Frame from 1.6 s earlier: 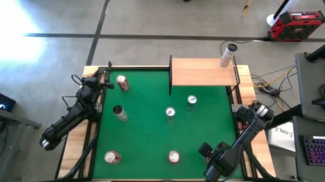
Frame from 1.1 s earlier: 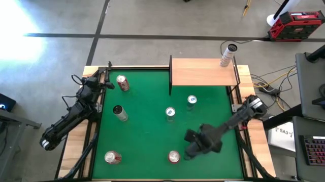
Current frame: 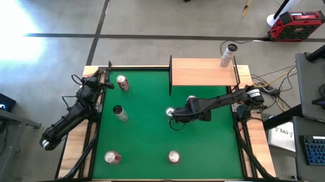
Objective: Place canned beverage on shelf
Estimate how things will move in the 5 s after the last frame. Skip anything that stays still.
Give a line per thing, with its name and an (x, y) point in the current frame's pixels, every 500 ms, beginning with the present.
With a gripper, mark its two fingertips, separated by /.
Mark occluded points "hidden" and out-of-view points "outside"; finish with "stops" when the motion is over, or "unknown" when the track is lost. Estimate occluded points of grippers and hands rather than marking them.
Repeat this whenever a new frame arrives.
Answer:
robot's right gripper: (185, 115)/(195, 116) (185, 115)/(195, 117) (185, 116)/(195, 117) (185, 117)/(195, 118) (184, 116)/(197, 118) (177, 117)/(189, 111) (165, 121)/(176, 112) (164, 116)/(174, 108) (167, 116)/(178, 109) (167, 113)/(179, 110) (168, 112)/(181, 112)

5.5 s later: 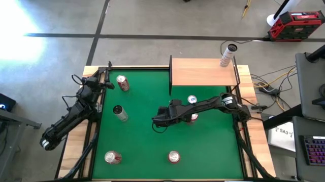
robot's right gripper: (168, 111)/(179, 113) (167, 114)/(175, 113) (162, 116)/(168, 109) (157, 120)/(160, 113) (160, 117)/(161, 109) (158, 119)/(157, 111) (155, 116)/(155, 108) (153, 115)/(156, 103) (152, 112)/(162, 105) stops

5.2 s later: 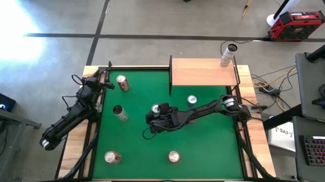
robot's right gripper: (150, 109)/(162, 107) (153, 109)/(160, 107) (154, 112)/(161, 108) (151, 110)/(158, 106) (151, 108)/(157, 104) (150, 109)/(159, 103) (152, 112)/(162, 106) (155, 120)/(166, 114) (174, 118)/(187, 115) (184, 106)/(197, 108) (184, 103)/(197, 105)

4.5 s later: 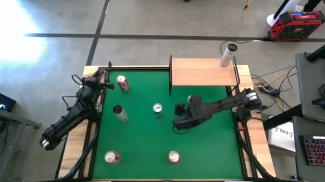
slim silver and blue can: (191, 103) hidden hidden hidden hidden (191, 103) (191, 103) (191, 103) (192, 102) (193, 101) (198, 94)
robot's right gripper: (184, 106)/(197, 108) (184, 103)/(197, 105) (185, 102)/(197, 103) (184, 100)/(196, 101) (184, 100)/(196, 101) (183, 100)/(195, 100) (185, 102)/(197, 102) (184, 102)/(196, 102) (187, 101)/(194, 101) (188, 101)/(195, 101) (193, 93)/(201, 94)

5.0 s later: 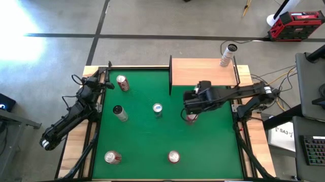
slim silver and blue can: (198, 94) (206, 80) (210, 69) (212, 64) (212, 61) (213, 59) (213, 58) stops
robot's right gripper: (193, 93)/(201, 94) (200, 79)/(207, 80) (207, 65)/(215, 67) (208, 60)/(216, 62) (210, 55)/(217, 58) stops

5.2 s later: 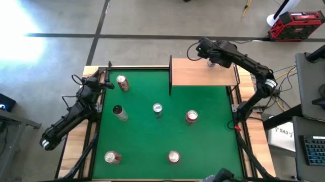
red soda can: (191, 117) (191, 117) (191, 117) (191, 117) (191, 117) (191, 117) (191, 117) (191, 116) (193, 95) (195, 79) (197, 68)
robot's right gripper: (210, 54)/(219, 58) (206, 61)/(218, 66) (198, 81)/(211, 84) (195, 108)/(207, 110) (189, 117)/(201, 117) (185, 118)/(197, 117) (185, 116)/(196, 116) (185, 115)/(195, 116) (185, 94)/(196, 94) (191, 70)/(202, 72) (193, 60)/(204, 63)

